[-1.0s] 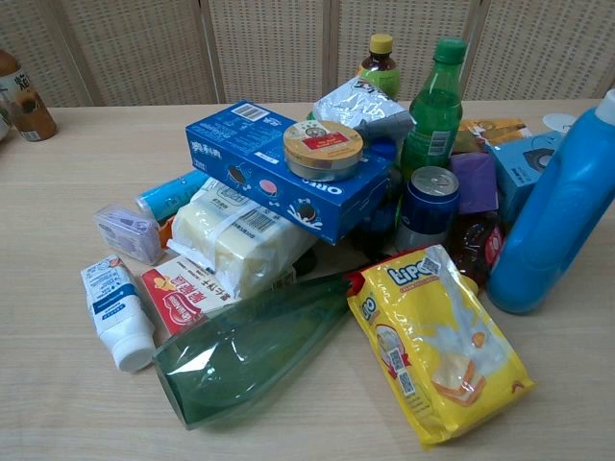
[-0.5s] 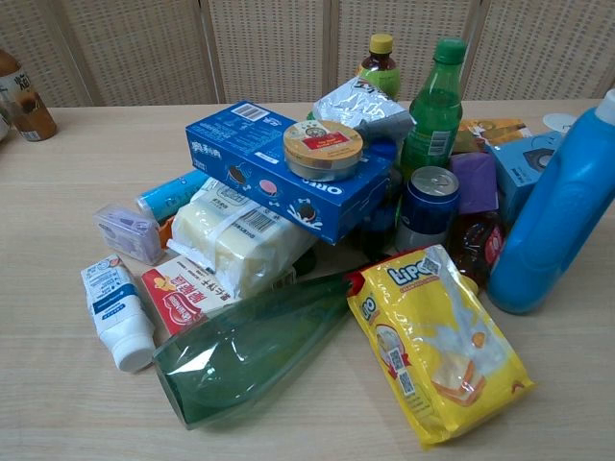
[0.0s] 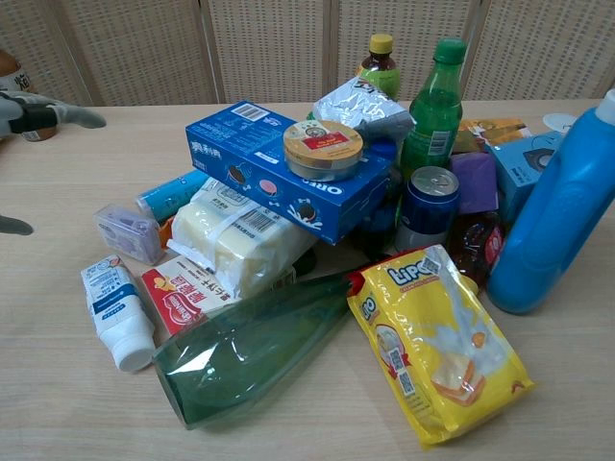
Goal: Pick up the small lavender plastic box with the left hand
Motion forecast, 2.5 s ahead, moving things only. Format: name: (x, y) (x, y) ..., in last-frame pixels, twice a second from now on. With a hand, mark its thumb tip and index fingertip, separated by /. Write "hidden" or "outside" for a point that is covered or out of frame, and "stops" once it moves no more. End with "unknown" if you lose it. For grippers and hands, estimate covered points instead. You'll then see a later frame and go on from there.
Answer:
small lavender plastic box: (128, 233) (128, 233) (126, 236) (121, 241) (97, 200) (47, 40)
light blue tube: (176, 195) (176, 195) (175, 196) (174, 198) (166, 203) (165, 203)
left robot hand: (32, 230)/(105, 123) (86, 244)/(152, 156) (94, 262)/(154, 182) (97, 264)/(151, 191) (94, 220)/(106, 181) (37, 71)/(40, 19)

